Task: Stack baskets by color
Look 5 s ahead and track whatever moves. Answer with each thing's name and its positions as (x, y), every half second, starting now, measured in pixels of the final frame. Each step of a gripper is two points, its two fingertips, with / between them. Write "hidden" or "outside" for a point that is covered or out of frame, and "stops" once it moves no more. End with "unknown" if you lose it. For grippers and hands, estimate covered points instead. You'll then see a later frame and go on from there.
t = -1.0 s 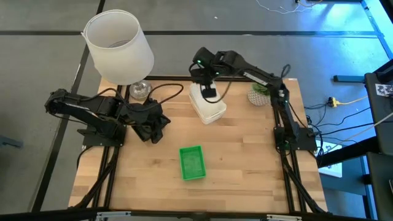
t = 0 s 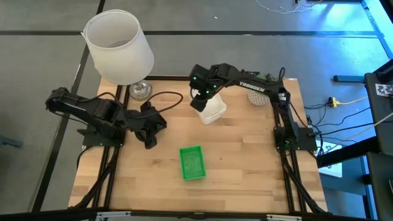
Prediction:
stack of white baskets: (208, 103) (206, 101) (205, 99) (204, 96) (205, 96) (208, 98) (212, 100) (212, 102) stops
robot's left gripper: (167, 126)/(167, 126) (167, 128)/(167, 128) (167, 128)/(167, 128) (167, 128)/(167, 128) (167, 128)/(167, 128) (167, 128)/(167, 128) (167, 128)/(167, 128) (167, 128)/(167, 128) (167, 128)/(167, 128) (166, 126)/(166, 126) (152, 118)/(152, 118)
robot's right gripper: (198, 102)/(201, 99) (196, 106)/(198, 103) (196, 103)/(196, 103) (200, 96)/(200, 96) (205, 97)/(205, 97) (207, 100)/(207, 100) (212, 104)/(212, 104) (212, 107)/(212, 107) (212, 112)/(213, 110) (208, 107)/(208, 104) (223, 110)/(223, 110)

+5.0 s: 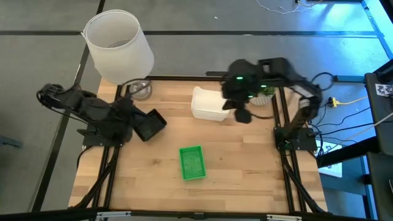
robot's left gripper: (152, 118)/(152, 118) (140, 123)/(140, 123) (138, 136)/(138, 136) (138, 128)/(138, 128) (134, 121)/(134, 121) (142, 121)/(142, 121) (151, 125)/(151, 125) (154, 128)/(154, 128) stops
robot's right gripper: (223, 110)/(223, 110) (252, 104)/(252, 104) (261, 113)/(261, 113) (275, 114)/(275, 114) (286, 113)/(286, 113) (269, 118)/(269, 118) (253, 126)/(253, 126) (246, 132)/(246, 132) stops

